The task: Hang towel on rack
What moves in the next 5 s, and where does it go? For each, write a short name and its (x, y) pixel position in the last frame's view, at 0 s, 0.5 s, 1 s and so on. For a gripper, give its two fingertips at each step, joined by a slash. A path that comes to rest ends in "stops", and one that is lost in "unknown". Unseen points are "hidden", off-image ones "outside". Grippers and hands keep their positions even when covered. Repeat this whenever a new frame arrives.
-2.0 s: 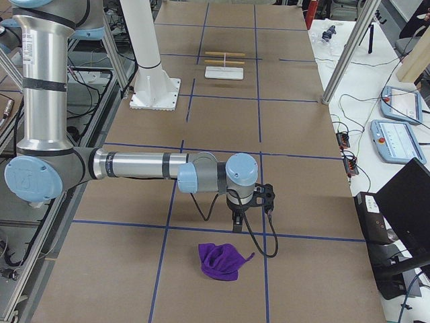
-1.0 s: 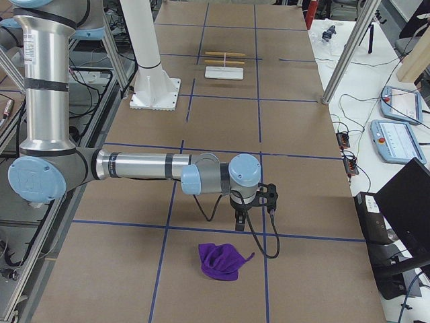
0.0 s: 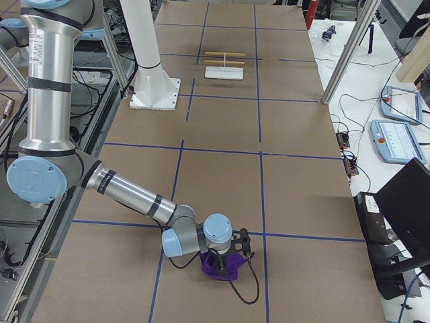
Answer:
purple towel: (222, 261) (219, 264) (225, 258) (246, 230) (271, 174) (273, 116) (251, 75) (240, 65) (238, 59) (236, 57) (236, 56)
robot's left gripper: outside outside outside outside outside/(256, 0) (265, 8)/(264, 10) (263, 26)/(265, 23) (255, 37)/(257, 33) (253, 43)/(255, 38) (252, 50)/(253, 46) (250, 55)/(251, 50)
robot's right gripper: (220, 245)/(222, 269) (209, 251)/(211, 273) (212, 254)/(212, 262) (229, 235)/(230, 238) (270, 175)/(271, 177) (273, 103)/(274, 104) (246, 75)/(247, 77) (235, 63)/(236, 64) (232, 59)/(233, 60) (231, 57)/(232, 58) (231, 56)/(232, 57)

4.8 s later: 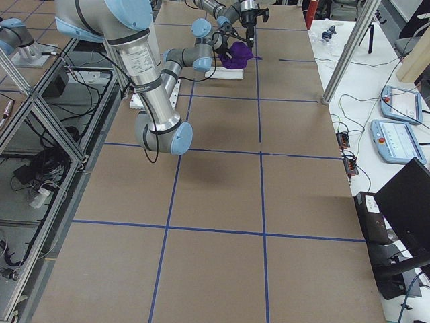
purple towel: (236, 56) (236, 56) (236, 56) (237, 59) (238, 65) (238, 65) (237, 63) (230, 64) (227, 61) (230, 48) (233, 36)
robot's left gripper: (250, 53)/(252, 49) (249, 56)/(250, 52) (248, 57)/(249, 55) (248, 56)/(248, 56) (249, 56)/(249, 56) (251, 53)/(251, 53) (250, 39)/(250, 39) (246, 35)/(246, 35) (236, 33)/(236, 33) (232, 29)/(232, 29) (237, 24)/(237, 25)
robot's right gripper: (231, 56)/(232, 57) (231, 56)/(232, 57) (231, 56)/(231, 57) (230, 55)/(231, 56) (228, 55)/(231, 58) (220, 52)/(230, 62) (225, 60)/(233, 71) (240, 77)/(247, 88) (243, 98)/(251, 110) (249, 110)/(257, 124) (253, 113)/(260, 129)

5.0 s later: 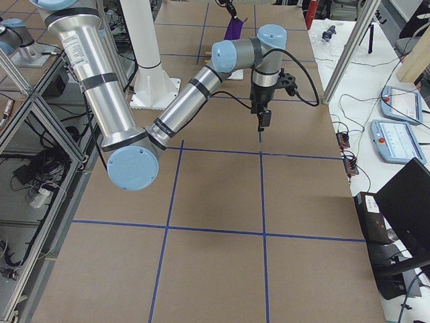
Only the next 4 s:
purple towel: (233, 35) (230, 52) (227, 64) stops
robot's left gripper: (237, 24)/(237, 24) (238, 26)/(238, 26) (237, 23)/(237, 28) (241, 12)/(239, 19) (242, 1)/(240, 9) outside/(236, 1) stops
robot's right gripper: (254, 114)/(260, 130) (258, 122)/(265, 139) (251, 149)/(259, 169) (245, 200)/(253, 223) (246, 215)/(250, 239) (248, 206)/(251, 230) (248, 204)/(251, 228) stops

